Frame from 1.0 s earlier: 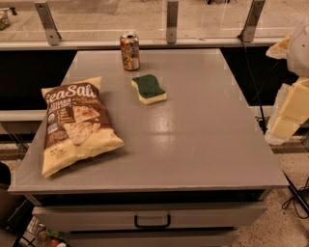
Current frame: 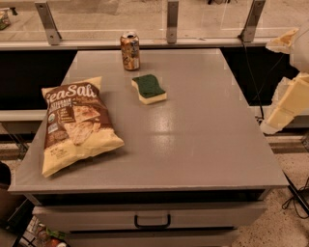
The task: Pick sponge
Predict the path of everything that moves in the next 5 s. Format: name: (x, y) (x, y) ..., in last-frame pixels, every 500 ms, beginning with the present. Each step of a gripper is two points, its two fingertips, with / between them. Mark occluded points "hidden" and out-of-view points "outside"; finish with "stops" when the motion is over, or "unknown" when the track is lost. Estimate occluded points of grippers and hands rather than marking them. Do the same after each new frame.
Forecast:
white robot gripper with yellow fingers: (265, 129)/(267, 46) (249, 121)/(262, 47) (224, 111)/(248, 50) (205, 104)/(236, 53) (197, 101)/(231, 54) (179, 104)/(214, 58) (161, 108)/(196, 62) (154, 108)/(188, 64) (147, 107)/(180, 66) (144, 105)/(171, 71) (141, 102)/(156, 80)

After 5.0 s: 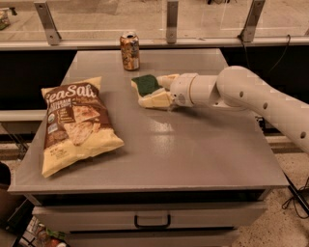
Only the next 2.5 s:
green and yellow sponge: (148, 89) (148, 86) (148, 84) (149, 82) (150, 74) (153, 61)
white robot gripper with yellow fingers: (141, 102)/(156, 80) (141, 97)/(155, 79) (141, 95)/(154, 79) (142, 93)/(155, 76) (142, 86)/(157, 67) (146, 76)/(162, 54)

